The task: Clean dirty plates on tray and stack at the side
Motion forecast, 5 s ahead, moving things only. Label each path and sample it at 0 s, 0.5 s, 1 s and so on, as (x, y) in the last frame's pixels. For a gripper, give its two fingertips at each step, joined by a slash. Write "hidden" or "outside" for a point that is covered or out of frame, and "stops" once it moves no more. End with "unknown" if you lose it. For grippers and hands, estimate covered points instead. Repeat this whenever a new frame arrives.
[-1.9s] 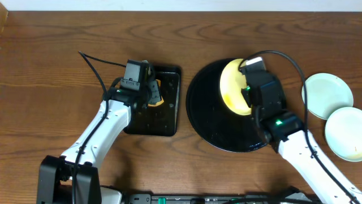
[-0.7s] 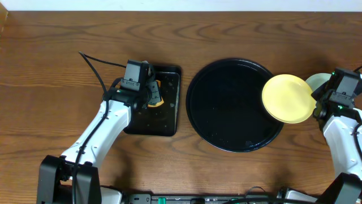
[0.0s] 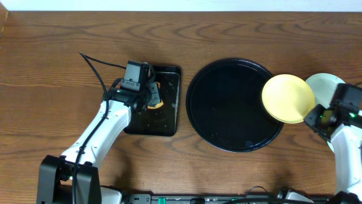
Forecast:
pale blue plate: (351, 134) (351, 134) (351, 135) (350, 134) (342, 122) (340, 112) (340, 111) (340, 111) (339, 111) (339, 106) (334, 98)
robot's right gripper: (312, 120)/(322, 128) (334, 137)/(334, 137) (343, 122)/(343, 122) (340, 114)/(340, 114) (335, 100)/(335, 100) (331, 82)/(333, 85) (325, 92)/(333, 100) (342, 130)/(345, 134) (349, 152)/(349, 152) (354, 132)/(354, 132) (348, 126)/(348, 126)

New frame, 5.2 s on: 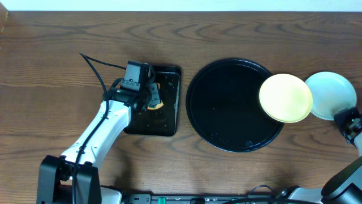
yellow plate: (286, 98) (284, 97) (277, 99) (282, 96) (298, 85) (322, 87) (328, 94) stops
green and yellow sponge: (153, 96) (153, 96) (153, 96) (153, 96) (153, 96) (153, 96) (153, 96) (151, 98) (148, 101) stops
robot's left gripper: (151, 94)/(152, 94) (151, 94)/(152, 94) (151, 94)/(152, 94) (151, 94)/(152, 94) (151, 94)/(152, 94) (151, 94)/(152, 94) (151, 94)/(152, 94) (141, 94)/(148, 92) (134, 103)/(151, 103) (122, 126)/(142, 125) (114, 134)/(138, 131)
robot's right gripper: (342, 118)/(344, 121) (300, 107)/(307, 114) (296, 114)/(304, 121) (301, 110)/(301, 110) (322, 95)/(322, 95) (344, 107)/(344, 107) (335, 98)/(342, 111) (283, 92)/(296, 99) (263, 106)/(286, 110) (260, 123)/(288, 126) (265, 129)/(294, 131)

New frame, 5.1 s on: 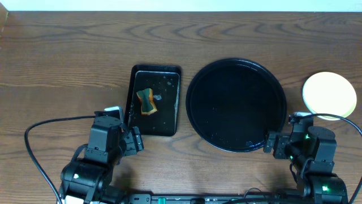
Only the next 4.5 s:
robot's left gripper: (114, 134)/(138, 131) (114, 134)/(138, 131) (114, 134)/(138, 131) (114, 134)/(138, 131) (114, 134)/(138, 131) (114, 134)/(138, 131) (108, 123)/(136, 119) (102, 118)/(128, 114) stops
robot's right gripper: (265, 130)/(295, 131) (265, 132)/(294, 134) (266, 131)/(296, 132) (277, 111)/(313, 110) (267, 116)/(300, 115) stops

